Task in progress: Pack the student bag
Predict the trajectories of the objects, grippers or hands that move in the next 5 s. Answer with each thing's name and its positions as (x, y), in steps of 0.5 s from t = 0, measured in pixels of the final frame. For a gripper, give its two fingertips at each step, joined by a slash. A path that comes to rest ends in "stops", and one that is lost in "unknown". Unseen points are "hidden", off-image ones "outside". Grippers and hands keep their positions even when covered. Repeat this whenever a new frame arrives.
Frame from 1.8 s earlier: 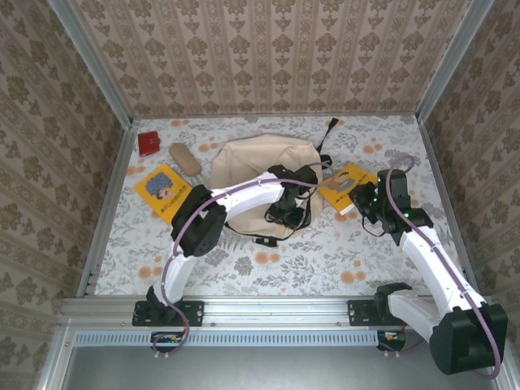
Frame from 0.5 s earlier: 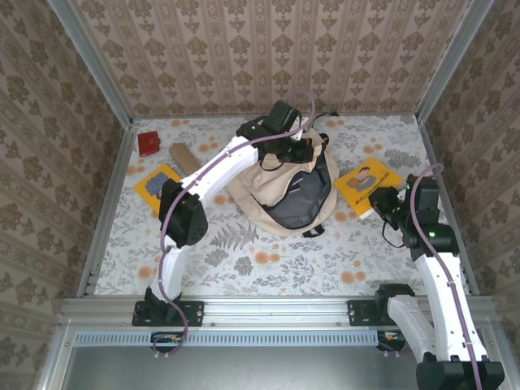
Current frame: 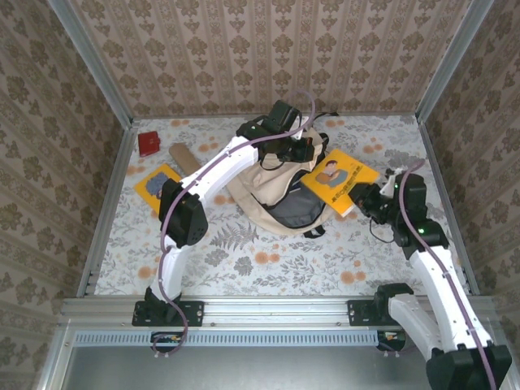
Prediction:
yellow book with man illustration: (340, 181) (313, 182) (284, 173) hidden (276, 167) (280, 168) hidden hidden hidden hidden hidden
yellow book with blue-haired illustration: (167, 193) (167, 193) (167, 193) (167, 193) (167, 193) (167, 193) (167, 193) (167, 193) (168, 192) (191, 202) (217, 227)
robot's left gripper: (312, 157)/(312, 157) (311, 153)/(311, 153) (308, 152)/(308, 152) (305, 149)/(306, 149) (302, 147)/(302, 147) (296, 151)/(300, 150) (244, 162)/(266, 157) (180, 195)/(204, 181) (184, 198)/(204, 185) (206, 209)/(226, 196) (233, 237)/(257, 230)
robot's right gripper: (349, 190)/(351, 193) (320, 189)/(322, 191) (293, 179)/(295, 181) (283, 166)/(285, 170) (288, 172)/(296, 184) (316, 177)/(324, 191) (346, 179)/(363, 200) (336, 181)/(355, 201) (334, 182)/(352, 201) (332, 180)/(350, 200) (316, 193)/(336, 209)

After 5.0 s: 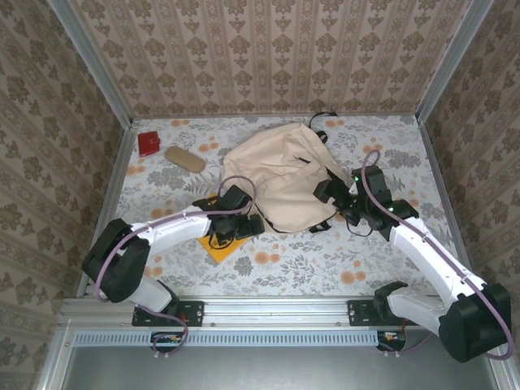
yellow book with blue-haired illustration: (217, 227) (217, 227) (217, 227) (217, 227) (219, 225) (223, 219) (225, 208) (222, 187) (256, 155) (272, 136) (282, 126)
robot's left gripper: (233, 237)/(257, 229) (200, 227)/(218, 217) (196, 244)/(208, 234) (200, 247)/(210, 237) (203, 247)/(213, 237) (211, 231)/(218, 222) (220, 226)/(222, 222) (214, 201)/(216, 198) (258, 166)/(260, 164) (273, 148)/(275, 146) (280, 136)/(281, 133)
robot's right gripper: (317, 192)/(337, 208) (266, 209)/(285, 211) (235, 214)/(247, 211) (232, 220)/(240, 217) (234, 221)/(240, 218) (240, 219)/(246, 216) (239, 219)/(246, 216) (242, 200)/(263, 198) (289, 176)/(305, 192) (299, 156)/(304, 178) (302, 142)/(300, 166)

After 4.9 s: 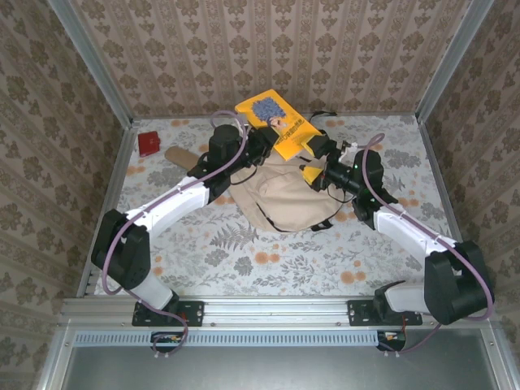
yellow book with blue-haired illustration: (278, 124) (298, 136) (318, 149) (347, 163) (382, 178) (384, 190) (382, 191) (380, 193) (362, 180) (332, 184) (310, 182)
robot's left gripper: (278, 136)/(279, 134) (284, 140)/(285, 137) (277, 157)/(283, 145) (269, 188)/(287, 180) (315, 197)/(333, 198) (321, 198)/(337, 200) (324, 203)/(328, 204) (321, 186)/(321, 186) (307, 158)/(307, 158) (306, 154)/(306, 154) (306, 151)/(306, 151)
robot's right gripper: (303, 143)/(301, 166) (300, 140)/(298, 154) (312, 152)/(312, 155) (354, 169)/(356, 172) (388, 184)/(390, 188) (389, 195)/(391, 198) (386, 196)/(389, 200) (384, 198)/(387, 201) (372, 187)/(374, 190) (337, 192)/(339, 194) (323, 184)/(325, 187)

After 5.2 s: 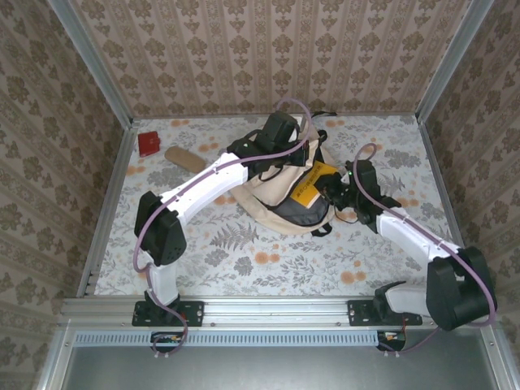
yellow book with blue-haired illustration: (304, 180) (296, 176) (289, 172) (283, 169) hidden hidden hidden hidden hidden hidden hidden
robot's left gripper: (306, 152)/(306, 152) (303, 151)/(303, 151) (297, 150)/(297, 150) (295, 151)/(299, 150) (251, 173)/(269, 167) (234, 204)/(248, 196) (234, 205)/(247, 196) (237, 204)/(249, 194) (246, 206)/(255, 199) (251, 210)/(259, 204) (255, 213)/(261, 208)
robot's right gripper: (315, 183)/(317, 186) (293, 172)/(295, 175) (285, 167)/(294, 179) (315, 178)/(327, 194) (338, 182)/(358, 192) (284, 218)/(298, 219) (271, 220)/(280, 221) (270, 224)/(275, 225) stops

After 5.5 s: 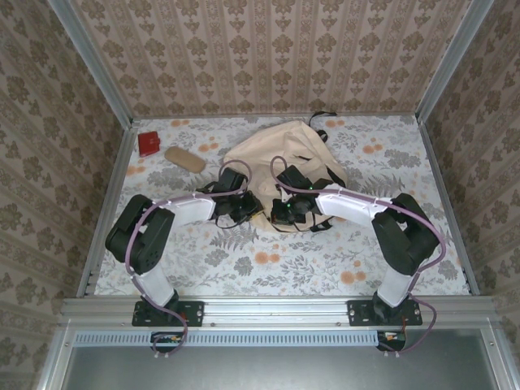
robot's left gripper: (259, 212)/(261, 210) (258, 213)/(259, 213) (256, 211)/(256, 211) (254, 206)/(254, 206) (241, 213)/(252, 203) (259, 218)/(269, 206) (259, 221)/(270, 208) (264, 225)/(273, 212) (267, 214)/(268, 213) (263, 210)/(263, 210) (241, 204)/(241, 204)
robot's right gripper: (274, 221)/(275, 221) (284, 224)/(284, 225) (302, 222)/(303, 222) (304, 221)/(305, 221) (276, 210)/(277, 210) (272, 211)/(272, 211) (284, 213)/(285, 213) (286, 214)/(286, 214) (298, 216)/(298, 216) (319, 211)/(320, 211) (312, 208)/(312, 208)

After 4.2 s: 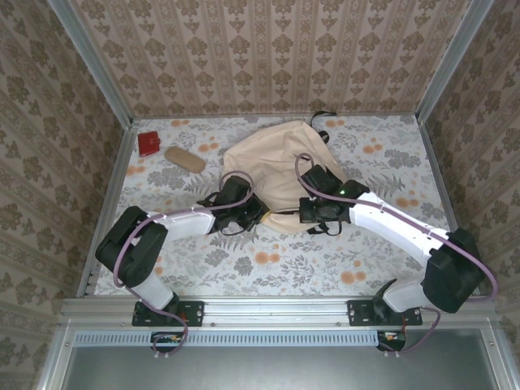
beige backpack: (285, 176) (280, 176) (274, 176) (271, 175) (271, 175) (271, 175) (267, 175) (263, 175) stops
robot's left gripper: (266, 212)/(267, 212) (259, 209)/(259, 209) (229, 205)/(231, 202) (235, 213)/(248, 197) (246, 215)/(254, 204) (244, 205)/(245, 204) (235, 202)/(236, 201) (208, 198)/(218, 188) (233, 208)/(240, 200) (233, 212)/(234, 211) (230, 216)/(230, 216)
robot's right gripper: (308, 213)/(309, 213) (325, 208)/(326, 208) (296, 208)/(296, 208) (282, 208)/(283, 208) (284, 208)/(284, 208) (303, 207)/(304, 207) (318, 202)/(318, 202) (267, 212)/(267, 212) (256, 215)/(256, 215) (281, 205)/(281, 205) (288, 195)/(288, 195)

